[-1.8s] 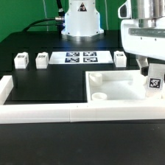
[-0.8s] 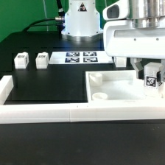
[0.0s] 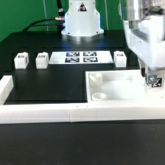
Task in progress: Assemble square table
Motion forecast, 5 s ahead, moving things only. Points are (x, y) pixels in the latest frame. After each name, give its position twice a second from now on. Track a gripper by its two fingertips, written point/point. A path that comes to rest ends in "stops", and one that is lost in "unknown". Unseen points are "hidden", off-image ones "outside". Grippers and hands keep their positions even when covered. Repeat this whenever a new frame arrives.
gripper: (147, 77)/(152, 81) (153, 76)/(149, 82) (151, 76)/(147, 82) (155, 53)/(149, 62) (154, 50)/(149, 60) (152, 46)/(152, 54) (146, 43)/(158, 49) (136, 46)/(157, 50) (134, 50)/(160, 52) (126, 53)/(152, 51) (124, 54)/(150, 51)

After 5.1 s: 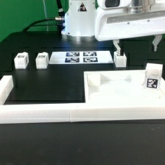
white table leg: (120, 59) (120, 59) (120, 59) (120, 59) (120, 59) (121, 59) (117, 53) (109, 38) (101, 23) (102, 27) (102, 29)
gripper: (122, 55)/(148, 53) (117, 56)/(140, 55) (111, 56)/(134, 55) (109, 57)/(131, 57) (114, 58)/(131, 59) (117, 58)/(126, 59) (114, 56)/(123, 56) (103, 39)/(114, 39) (96, 22)/(107, 22) (96, 25)/(108, 25) (96, 25)/(108, 25)

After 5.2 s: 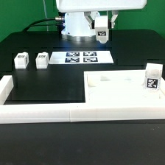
white table leg: (102, 29) (98, 30) (94, 30) (94, 44) (97, 61) (100, 71) (99, 76) (97, 78) stops
gripper: (96, 29)/(108, 28) (91, 26)/(105, 26) (87, 23)/(102, 22) (86, 44)/(102, 44) (91, 57)/(106, 58) (92, 68)/(107, 68) (91, 72)/(106, 72) (89, 75)/(107, 76) (82, 74)/(114, 76) (82, 74)/(114, 76) (76, 64)/(109, 63)

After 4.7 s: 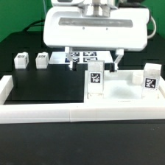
white table leg: (151, 81) (151, 81) (151, 81) (152, 81) (153, 81) stops
white table leg: (96, 79) (96, 79) (96, 79) (96, 79) (98, 79) (100, 80) (101, 80) (101, 80) (101, 80) (98, 80) (98, 80)
gripper: (77, 70)/(110, 72) (78, 63)/(111, 62) (80, 75)/(112, 73) (89, 74)/(103, 74) (90, 74)/(103, 76) (95, 75)/(98, 79) (98, 75)/(113, 81) (90, 74)/(120, 77) (76, 77)/(110, 75) (80, 77)/(108, 76) (88, 77)/(102, 77)

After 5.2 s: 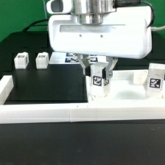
gripper: (92, 76)/(104, 78) (92, 75)/(95, 79) (96, 74)/(95, 80) (99, 72)/(118, 81) (89, 76)/(120, 78) (96, 77)/(110, 78) (95, 77)/(104, 80) (105, 76)/(104, 80) (103, 75)/(105, 82) (90, 77)/(110, 82) (90, 76)/(119, 79)

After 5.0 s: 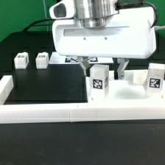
gripper: (90, 76)/(119, 79) (97, 77)/(107, 79) (101, 76)/(105, 81) (106, 77)/(102, 82) (106, 76)/(108, 84) (99, 75)/(115, 83) (87, 77)/(117, 81) (96, 78)/(107, 80) (99, 77)/(105, 81) (103, 78)/(100, 83) (103, 77)/(98, 83)

